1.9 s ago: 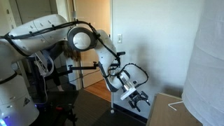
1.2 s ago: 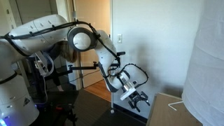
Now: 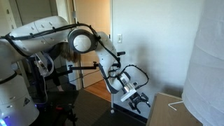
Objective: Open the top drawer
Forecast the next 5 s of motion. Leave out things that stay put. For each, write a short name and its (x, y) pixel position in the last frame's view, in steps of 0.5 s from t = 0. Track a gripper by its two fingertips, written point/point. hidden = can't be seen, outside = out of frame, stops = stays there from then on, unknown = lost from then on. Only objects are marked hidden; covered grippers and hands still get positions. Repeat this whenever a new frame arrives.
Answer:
gripper: (149, 107)/(140, 113) (149, 107)/(140, 113) (150, 105)/(142, 112) (150, 106)/(142, 112) (150, 107)/(141, 113) (150, 107)/(141, 114) (152, 104)/(143, 111) (154, 105)/(144, 111) (154, 107)/(145, 112) stops

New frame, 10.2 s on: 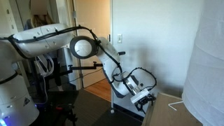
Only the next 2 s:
light wooden drawer: (149, 113) (147, 112) (143, 112) stops
gripper: (155, 107)/(146, 113) (150, 105)/(142, 112) (141, 103)/(134, 111) (138, 104)/(131, 113) (138, 105)/(131, 113)

